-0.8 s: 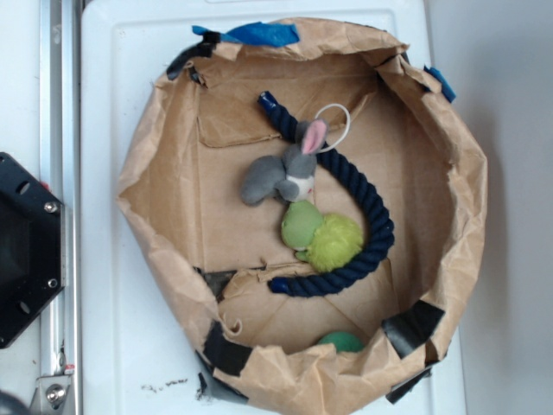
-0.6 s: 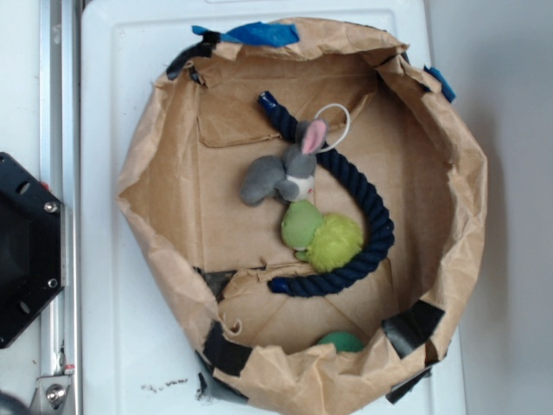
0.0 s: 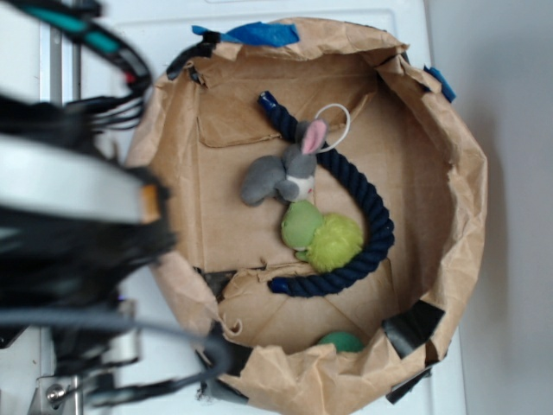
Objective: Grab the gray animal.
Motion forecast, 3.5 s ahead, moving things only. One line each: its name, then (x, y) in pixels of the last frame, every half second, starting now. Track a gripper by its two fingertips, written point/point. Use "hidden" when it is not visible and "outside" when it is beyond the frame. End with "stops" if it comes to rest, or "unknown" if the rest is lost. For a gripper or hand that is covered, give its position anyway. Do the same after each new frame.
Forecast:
gray plush bunny: (286, 169) hidden hidden hidden hidden (289, 156) (287, 161) (291, 154)
green ball: (340, 355) (340, 355) (340, 355) (340, 355) (340, 355) (339, 354) (344, 342) (341, 341)
robot's right gripper: (120, 184)/(133, 301) (220, 167)/(254, 256) (266, 151)/(304, 229) (280, 132)/(323, 201) (269, 116)/(292, 192) (258, 98)/(274, 172) (263, 122)/(276, 182) (261, 133)/(273, 179)

